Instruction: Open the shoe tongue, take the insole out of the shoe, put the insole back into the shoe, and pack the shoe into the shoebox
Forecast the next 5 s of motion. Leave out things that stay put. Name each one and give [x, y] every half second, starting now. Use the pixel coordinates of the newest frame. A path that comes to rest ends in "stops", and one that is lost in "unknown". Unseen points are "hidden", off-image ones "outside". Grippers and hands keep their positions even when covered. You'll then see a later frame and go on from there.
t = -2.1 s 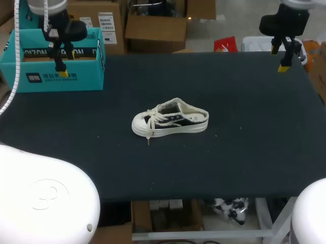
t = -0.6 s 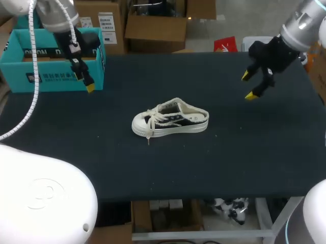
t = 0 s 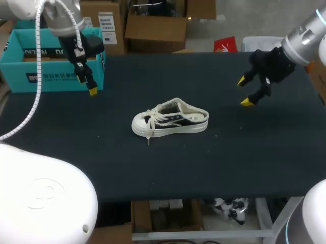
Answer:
robot's left gripper: [89, 84] [112, 83] [133, 89] [141, 91] [144, 92] [147, 93] [151, 95] [156, 96] [168, 99] [174, 105] [176, 107]
robot's right gripper: [244, 92] [221, 108] [213, 116] [207, 118] [203, 119] [201, 120] [198, 121] stops

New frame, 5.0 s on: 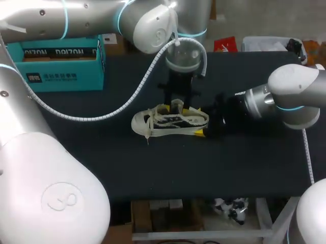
robot's left gripper: [176, 107] [175, 106] [160, 100] [140, 104] [137, 99] [147, 80] [167, 84] [171, 86] [173, 103] [174, 119] [174, 123]

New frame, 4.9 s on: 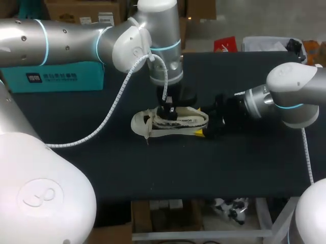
blue and white insole: [171, 122] [171, 123] [171, 123] [171, 122] [171, 121] [171, 120] [173, 118] [174, 116] stops
robot's left gripper: [174, 123] [176, 127] [176, 124] [176, 121] [177, 116] [178, 116] [180, 111] [181, 107] [181, 107] [188, 110] [194, 112]

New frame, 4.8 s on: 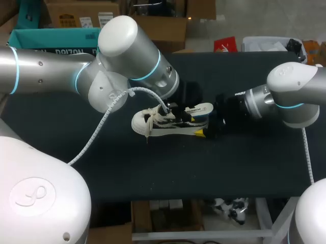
blue and white insole: [176, 115] [177, 115] [177, 115] [186, 113] [197, 109] [201, 100] [193, 87] [174, 75] [148, 68] [131, 73] [116, 78]
robot's left gripper: [192, 111] [196, 111] [195, 109] [200, 105] [214, 100] [214, 88] [200, 73] [175, 59] [151, 52] [143, 52] [115, 63]
robot's right gripper: [198, 122] [198, 122] [198, 122] [199, 122] [211, 121] [222, 108] [223, 90] [215, 76] [205, 75] [194, 84] [184, 90]

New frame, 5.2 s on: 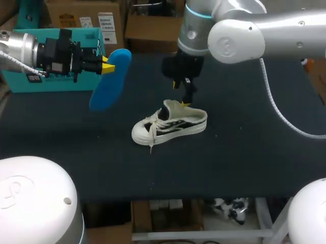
black and white canvas shoe: [169, 124] [169, 124] [169, 123] [169, 120] [168, 115] [167, 115] [168, 119] [168, 123] [169, 126] stops
blue and white insole: [110, 81] [99, 85] [97, 88] [104, 82] [120, 67] [130, 57] [132, 55] [133, 52] [134, 51] [143, 49] [149, 61]
robot's left gripper: [109, 64] [96, 69] [94, 73] [100, 68] [119, 49] [129, 38] [130, 33] [129, 34] [130, 35] [137, 33] [142, 45]
robot's right gripper: [181, 94] [176, 101] [172, 104] [173, 102] [177, 97] [175, 98] [169, 102] [174, 110] [180, 113] [187, 109] [192, 110]

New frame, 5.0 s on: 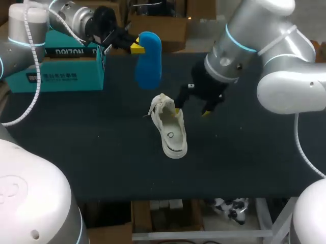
blue and white insole: [149, 61] [159, 72] [163, 83] [167, 91] [174, 97] [176, 101] [171, 92] [168, 91] stops
robot's left gripper: [142, 45] [152, 58] [154, 71] [158, 77] [165, 90] [168, 94] [157, 78] [154, 74] stops
robot's right gripper: [192, 110] [211, 115] [215, 111] [217, 114] [214, 116] [209, 120] [213, 123] [210, 124] [209, 126] [206, 127] [201, 125]

